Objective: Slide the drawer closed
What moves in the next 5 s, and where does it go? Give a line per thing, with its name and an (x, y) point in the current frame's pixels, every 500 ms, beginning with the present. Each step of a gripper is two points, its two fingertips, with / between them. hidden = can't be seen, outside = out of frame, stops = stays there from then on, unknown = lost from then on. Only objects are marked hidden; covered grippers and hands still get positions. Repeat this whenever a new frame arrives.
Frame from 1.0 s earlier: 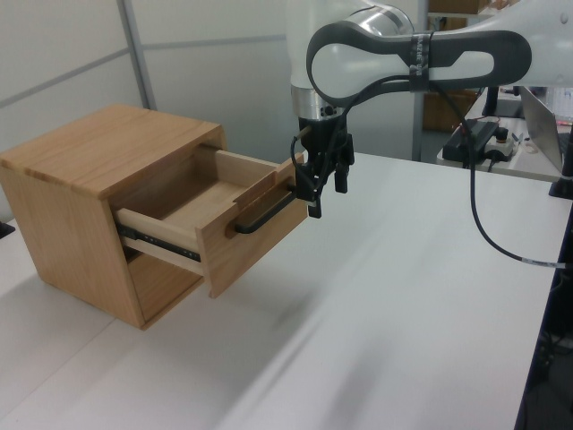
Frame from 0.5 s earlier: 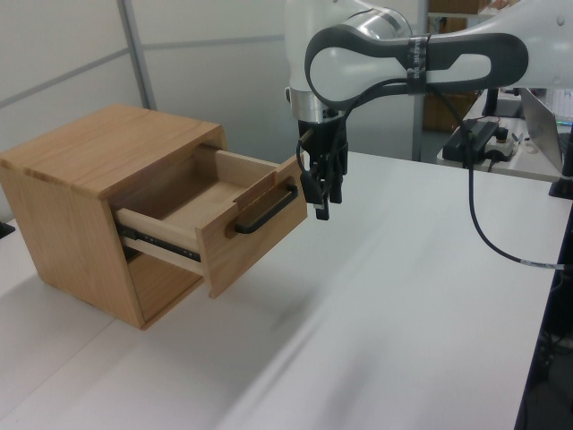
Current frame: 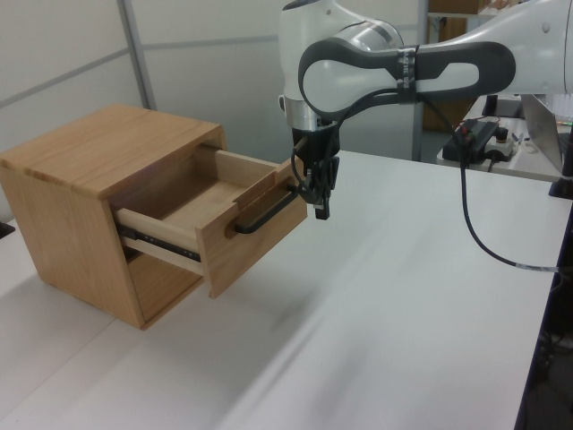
wooden drawer with black handle: (213, 213) (213, 213) (194, 206) (171, 198) (149, 189) (138, 185) stops
gripper: (324, 216)/(322, 218) (301, 233)/(301, 233) (283, 232)/(282, 232) (243, 227)/(243, 227) (205, 211)/(205, 211) (188, 211)/(188, 211) (192, 212)/(192, 212) (249, 217)/(249, 217) (305, 204)/(304, 205) (327, 188)/(316, 201) (344, 175)/(321, 200)

